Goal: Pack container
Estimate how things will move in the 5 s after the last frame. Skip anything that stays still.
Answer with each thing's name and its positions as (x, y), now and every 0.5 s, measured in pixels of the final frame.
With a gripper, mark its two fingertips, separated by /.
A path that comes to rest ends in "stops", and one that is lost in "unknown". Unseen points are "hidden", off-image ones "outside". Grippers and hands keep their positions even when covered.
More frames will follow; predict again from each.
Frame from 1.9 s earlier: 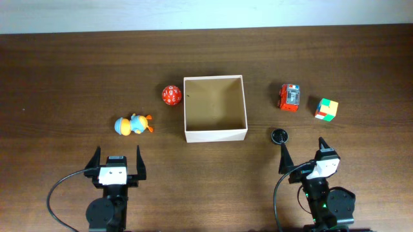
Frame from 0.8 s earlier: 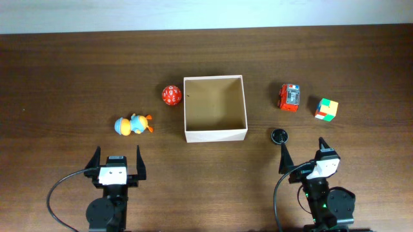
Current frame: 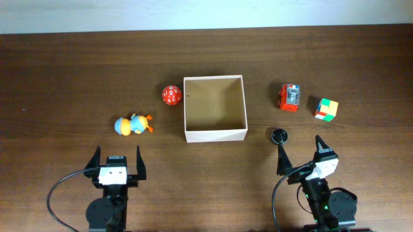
red toy truck: (289, 97) (289, 97) (289, 97) (289, 97) (289, 97) (289, 97) (288, 97) (289, 97) (290, 97) (281, 68) (235, 62)
robot's right gripper: (281, 144)/(313, 137) (288, 117)/(324, 109) (268, 60)/(298, 58) (275, 78)/(304, 82) (276, 89)/(304, 95) (280, 91)/(304, 98) (279, 96)/(295, 100) (280, 96)/(293, 100) (282, 95)/(295, 97) (270, 69)/(282, 70) (231, 61)/(236, 58)

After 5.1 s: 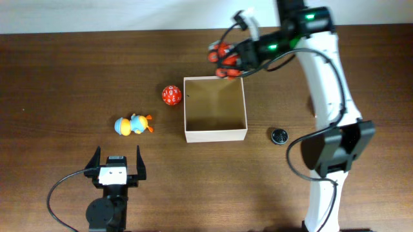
red toy truck: (225, 61) (196, 71) (198, 83) (200, 95) (197, 100) (196, 101) (193, 103) stops
robot's right gripper: (217, 64)/(222, 60) (190, 73)/(204, 69) (197, 84)/(212, 82) (189, 95)/(202, 93) (187, 98)/(200, 95) (187, 99)/(200, 97) (183, 99)/(204, 94) (187, 91)/(208, 85) (198, 96)/(221, 89) (205, 106)/(228, 99) (201, 115)/(223, 107)

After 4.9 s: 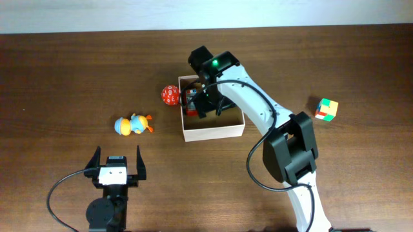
robot's right gripper: (203, 115)/(225, 107) (196, 109)/(218, 101) (195, 110)/(217, 103) (199, 115)/(221, 106) (203, 103)/(224, 93) (196, 103)/(218, 93) (200, 101)/(222, 92) (210, 96)/(232, 88) (211, 96)/(233, 88) (227, 68)/(255, 62) (299, 55)/(330, 59)

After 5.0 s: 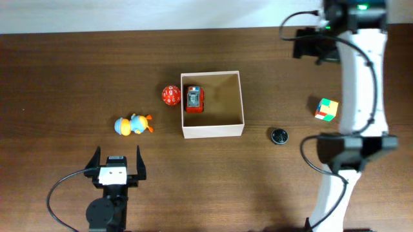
multicoloured puzzle cube: (327, 110) (327, 110) (327, 110) (327, 110) (327, 110) (327, 110) (326, 110) (323, 110) (319, 106) (307, 98) (303, 95)
robot's right gripper: (299, 55)/(330, 59) (323, 79)/(356, 88) (302, 97)/(329, 106) (316, 89)/(342, 99) (328, 95)/(355, 104) (312, 101)/(337, 106) (307, 109)/(330, 114) (314, 111)/(327, 114) (311, 105)/(324, 108) (309, 86)/(322, 89) (295, 81)/(313, 86)

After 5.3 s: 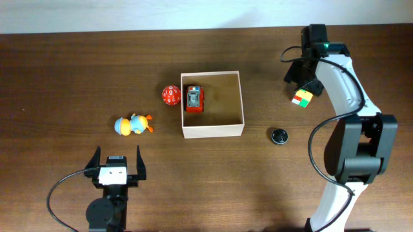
multicoloured puzzle cube: (303, 95) (303, 96) (302, 96) (296, 88) (284, 72) (263, 60) hidden hidden (227, 88) (228, 89) (228, 92)
robot's right gripper: (293, 81)/(311, 90) (293, 94)/(311, 103) (296, 96)/(307, 101) (294, 96)/(305, 100) (276, 73)/(287, 75) (240, 68)/(247, 67) (208, 85)/(220, 82) (214, 83)/(228, 82) (218, 91)/(231, 90) (222, 89)/(235, 88) (223, 97)/(235, 96)

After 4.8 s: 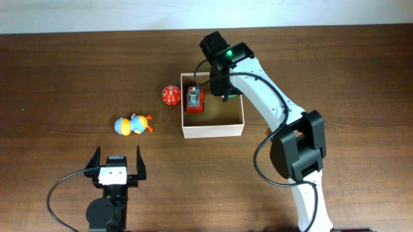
multicoloured puzzle cube: (229, 89) (227, 95) (225, 96) (225, 95) (225, 95) (225, 95) (235, 97) stops
robot's right gripper: (222, 91)/(235, 90) (219, 96)/(236, 95) (217, 96)/(232, 94) (214, 92)/(215, 92) (211, 90)/(211, 90) (213, 93)/(213, 93) (224, 90)/(224, 90) (221, 98)/(224, 97) (219, 109)/(221, 108) (226, 110)/(228, 110) (233, 103)/(234, 103)

